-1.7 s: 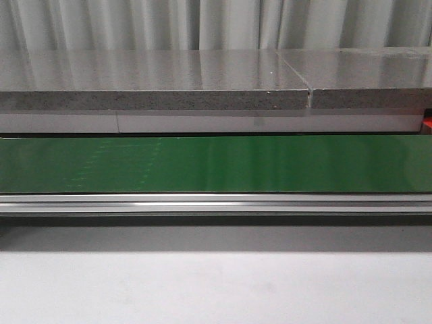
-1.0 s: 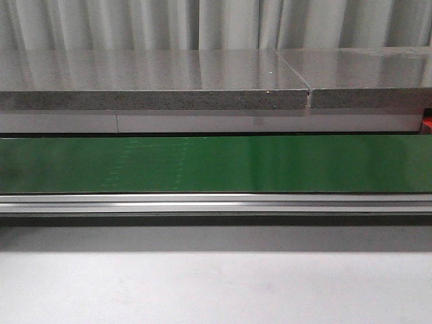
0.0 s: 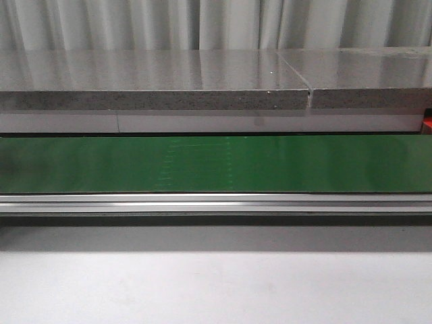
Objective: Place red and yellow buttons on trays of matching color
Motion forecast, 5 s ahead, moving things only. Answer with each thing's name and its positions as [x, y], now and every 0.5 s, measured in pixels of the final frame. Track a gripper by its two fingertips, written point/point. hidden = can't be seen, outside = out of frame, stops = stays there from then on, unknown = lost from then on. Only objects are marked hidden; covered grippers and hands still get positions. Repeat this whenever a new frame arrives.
red mushroom push button: hidden hidden [1, 142] [13, 138] [36, 138] [61, 138] [86, 138] [111, 138] [136, 138] [162, 137] [185, 137]

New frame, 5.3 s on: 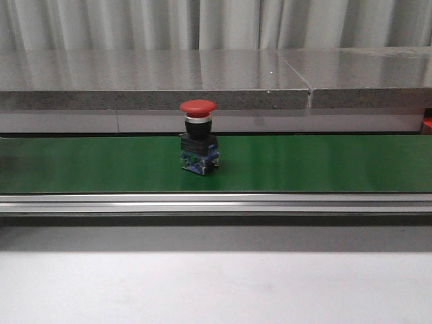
red mushroom push button: [199, 137] [224, 137] [249, 137] [275, 137] [298, 137] [321, 136] [346, 136] [372, 136] hidden hidden hidden
yellow mushroom push button: hidden [3, 139] [16, 135] [39, 135] [61, 135] [82, 135] [105, 134] [130, 134] [155, 134] [180, 134] [205, 134]
robot's left gripper: outside outside/[9, 2] outside outside outside stops
robot's right gripper: outside outside outside outside outside outside outside outside [395, 105]/outside [396, 122]/[423, 123] outside

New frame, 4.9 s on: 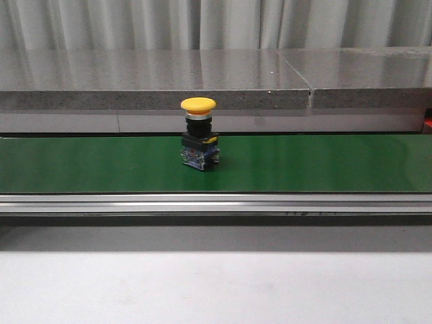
yellow mushroom push button: [200, 134] [223, 134] [248, 133] [272, 133] [295, 133] [320, 133] [347, 133] [373, 132] [394, 134] hidden hidden
robot's right gripper: outside outside outside outside outside outside [408, 97]/outside [365, 112]/[403, 115] [364, 123]/[384, 125] outside outside

